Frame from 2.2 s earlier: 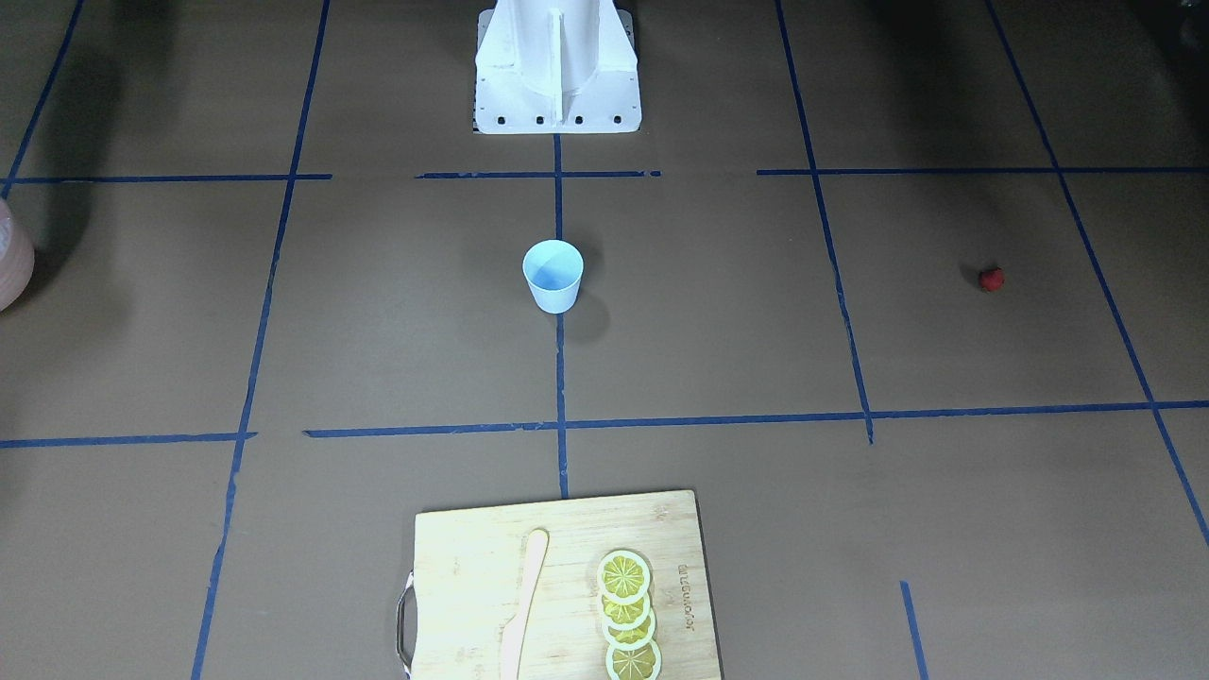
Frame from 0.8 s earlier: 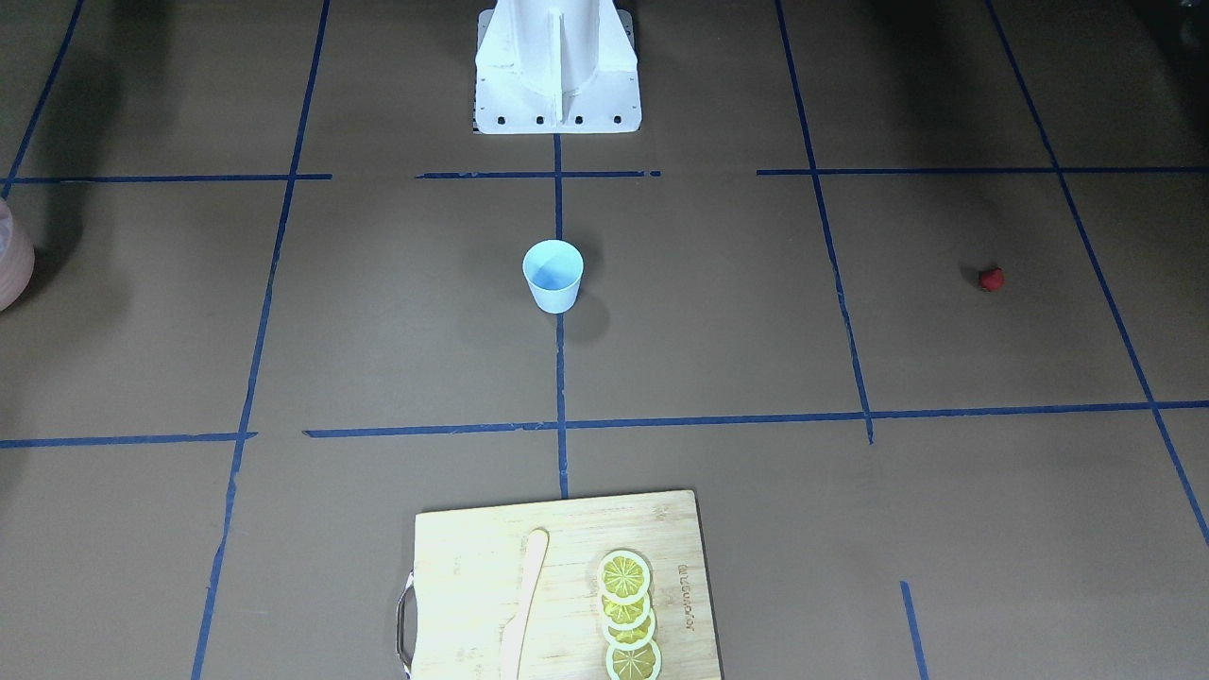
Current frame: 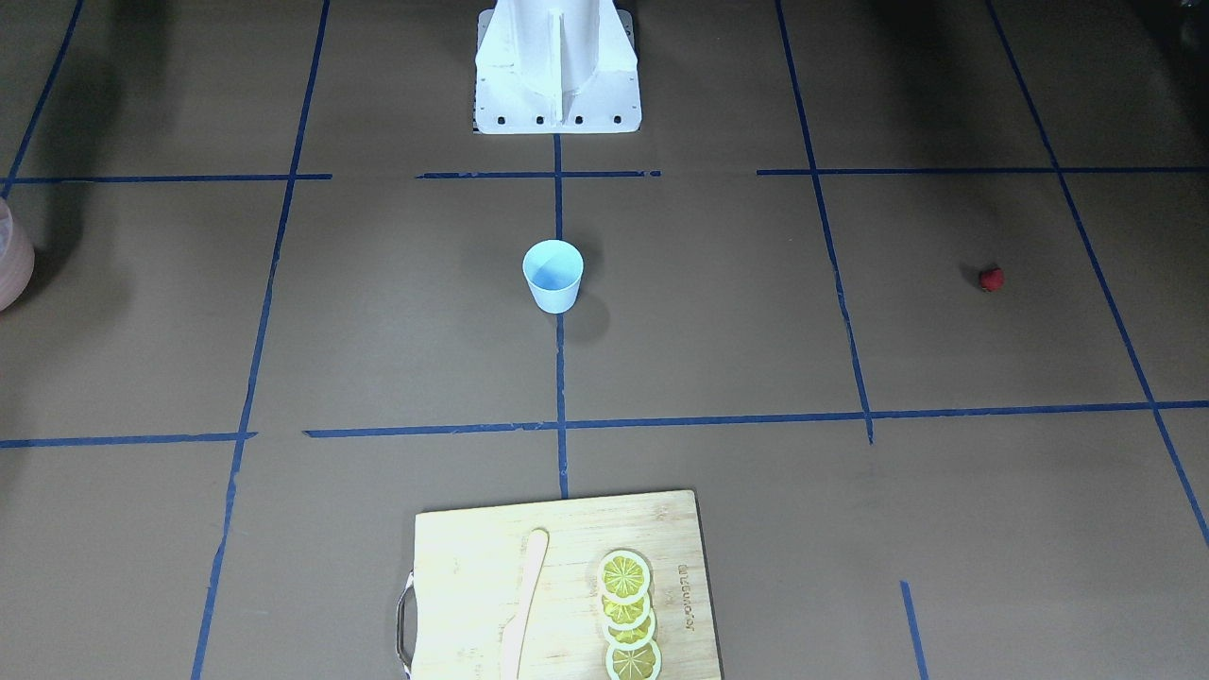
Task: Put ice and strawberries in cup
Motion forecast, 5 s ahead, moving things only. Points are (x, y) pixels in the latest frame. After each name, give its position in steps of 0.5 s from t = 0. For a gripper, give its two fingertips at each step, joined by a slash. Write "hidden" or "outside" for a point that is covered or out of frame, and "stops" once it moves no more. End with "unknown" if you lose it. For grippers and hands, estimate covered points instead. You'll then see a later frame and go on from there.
clear ice cube: hidden hidden hidden hidden hidden hidden hidden hidden (351, 267) (458, 260) (535, 254)
black robot gripper: outside outside outside outside outside outside outside outside (336, 265)/(365, 262) (444, 262)/(471, 258) (522, 258)/(546, 254)

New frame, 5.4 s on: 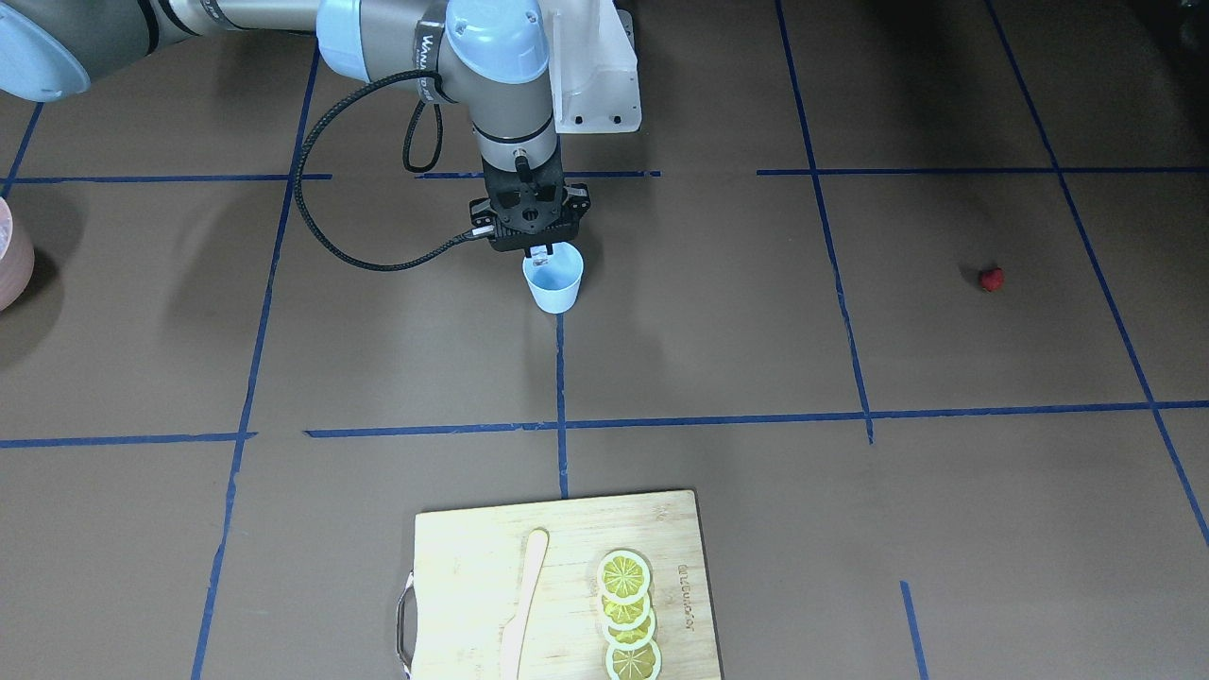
clear ice cube: (540, 253) (545, 265) (550, 276) hidden hidden hidden hidden hidden hidden hidden hidden
black robot gripper: (527, 257)/(552, 253) (527, 256)/(561, 250) (525, 255)/(570, 248) (488, 259)/(556, 250) (401, 264)/(487, 255) (285, 270)/(378, 261) outside outside outside outside outside

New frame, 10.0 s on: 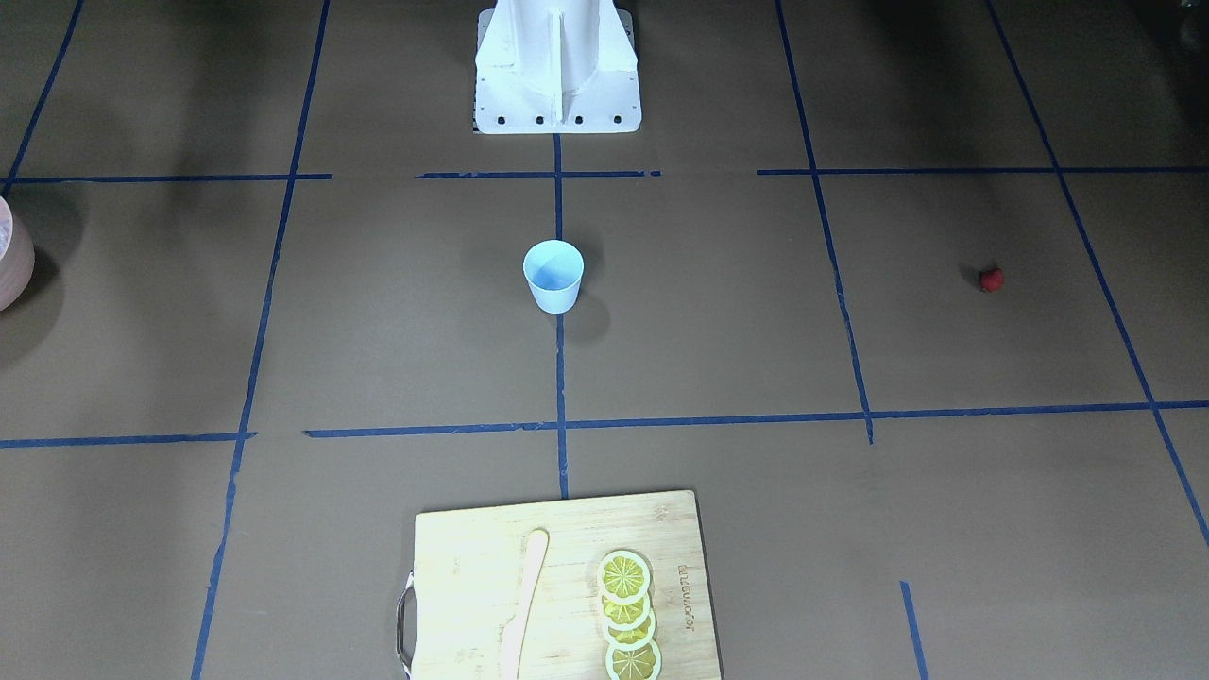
clear ice cube: hidden (117, 249) (323, 242) (461, 242) (509, 251) (557, 259) (559, 259) (558, 266) (556, 278) stops
black robot gripper: outside (102, 253)/(136, 246) (309, 247)/(338, 241) (448, 248)/(474, 243) (497, 256)/(523, 252) (546, 264)/(571, 261) (547, 264)/(572, 261) (471, 268)/(516, 260) (349, 273)/(427, 259) (183, 277)/(282, 257) (23, 280)/(127, 253)

